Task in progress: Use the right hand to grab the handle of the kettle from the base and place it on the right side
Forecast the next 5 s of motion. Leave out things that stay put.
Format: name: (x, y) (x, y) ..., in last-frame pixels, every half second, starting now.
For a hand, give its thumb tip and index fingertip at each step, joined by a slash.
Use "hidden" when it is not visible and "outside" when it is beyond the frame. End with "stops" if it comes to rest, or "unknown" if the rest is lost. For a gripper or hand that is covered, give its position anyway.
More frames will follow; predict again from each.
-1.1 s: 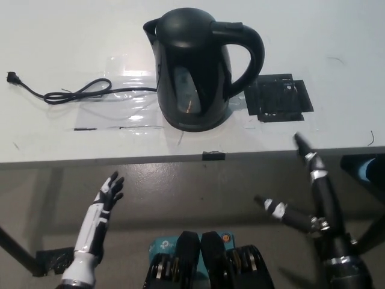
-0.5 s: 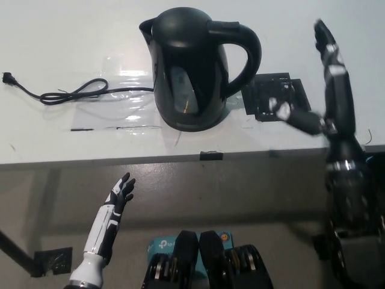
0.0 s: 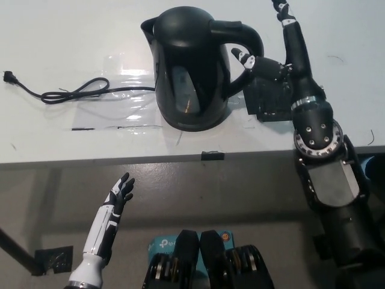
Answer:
black electric kettle: (198, 66) (198, 66) (198, 65) (197, 63) (197, 62) (209, 50) (247, 6) (276, 21) (295, 53) (286, 56) (271, 52)
left robot hand: (121, 181)/(128, 173) (119, 180)/(126, 173) (118, 180)/(124, 173) (117, 181)/(124, 173) (117, 182)/(123, 175) (115, 187)/(122, 179) (113, 187)/(121, 179) (110, 186)/(117, 179) (105, 185)/(112, 178) (101, 186)/(108, 179) (101, 188)/(107, 180)
right robot hand: (233, 51)/(273, 0) (228, 54)/(265, 0) (229, 45)/(250, 1) (230, 38)/(239, 3) (231, 38)/(236, 5) (245, 29)/(248, 3) (291, 0)/(299, 0) (322, 14)/(332, 4) (337, 38)/(350, 10) (324, 43)/(346, 8) (306, 56)/(334, 14)

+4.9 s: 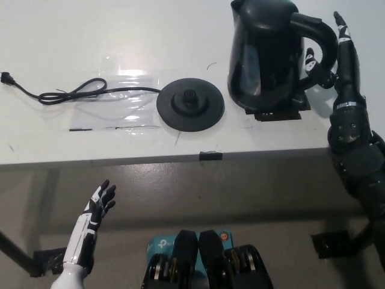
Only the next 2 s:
left robot hand: (101, 188)/(108, 180) (100, 190)/(106, 182) (100, 191)/(107, 184) (103, 179)/(109, 171) (104, 175)/(111, 167)
right robot hand: (310, 49)/(336, 13) (289, 82)/(325, 20) (328, 39)/(384, 0) (285, 145)/(342, 83) (256, 204)/(293, 135)

